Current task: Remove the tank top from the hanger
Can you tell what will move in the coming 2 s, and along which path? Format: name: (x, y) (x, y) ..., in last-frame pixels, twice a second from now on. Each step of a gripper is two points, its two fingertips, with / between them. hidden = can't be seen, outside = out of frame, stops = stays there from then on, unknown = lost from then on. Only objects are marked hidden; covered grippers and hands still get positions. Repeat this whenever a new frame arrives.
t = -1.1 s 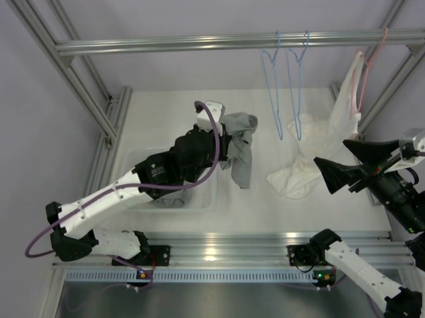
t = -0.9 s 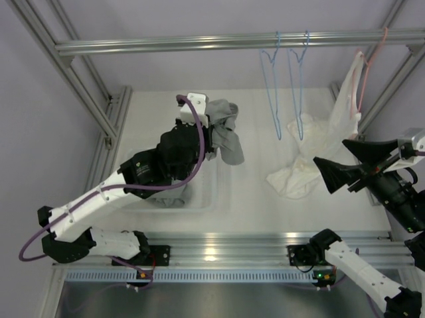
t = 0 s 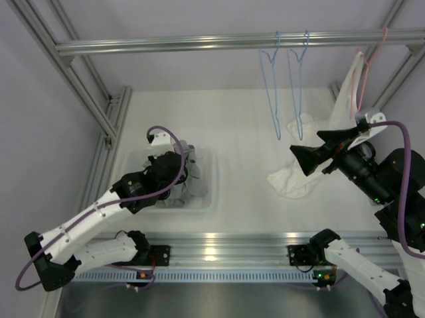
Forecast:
grey tank top: (181, 172) (176, 184) stops
robot's left gripper: (173, 163)/(176, 163) (163, 169)/(189, 168) (114, 140)/(139, 128) (108, 173)/(134, 163) (115, 172)/(140, 163)
robot's right gripper: (292, 145)/(317, 132) (290, 137)/(316, 125) (337, 136)/(372, 138) (332, 156)/(366, 158) (327, 158)/(360, 160)

